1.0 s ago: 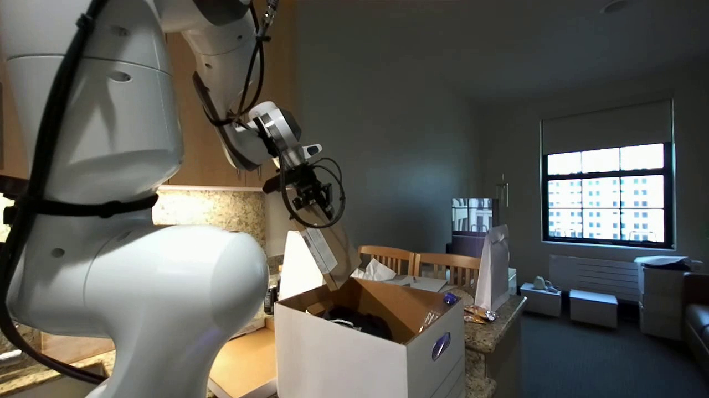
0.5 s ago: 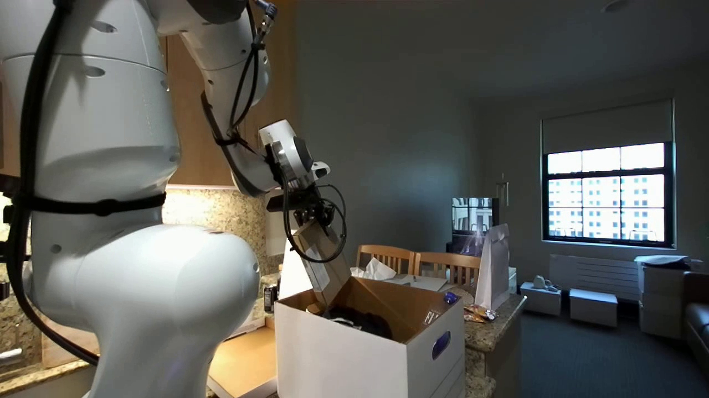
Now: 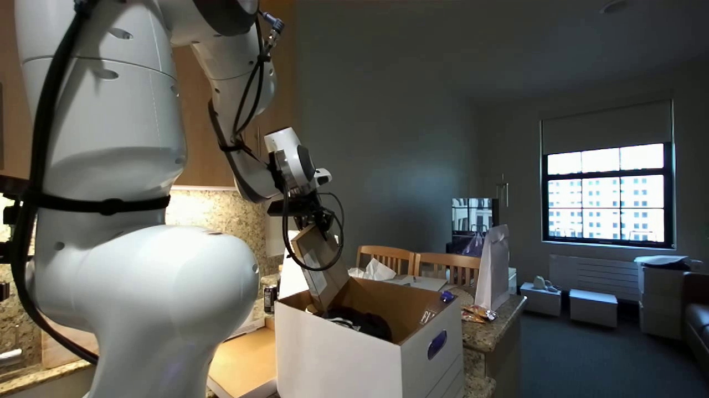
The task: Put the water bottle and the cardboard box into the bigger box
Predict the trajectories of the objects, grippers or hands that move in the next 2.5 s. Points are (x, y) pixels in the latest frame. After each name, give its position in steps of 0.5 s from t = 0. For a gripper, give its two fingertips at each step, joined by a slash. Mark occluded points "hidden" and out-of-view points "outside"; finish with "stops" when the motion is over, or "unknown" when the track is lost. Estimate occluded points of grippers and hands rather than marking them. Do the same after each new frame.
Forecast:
small brown cardboard box: (320, 268) (320, 268) (317, 276) (314, 284) (311, 292) (311, 292)
gripper: (327, 239)/(321, 239) (328, 239)/(323, 239) (324, 245)/(318, 245) (323, 252)/(316, 252) (325, 253)/(307, 251) (323, 252)/(302, 250)

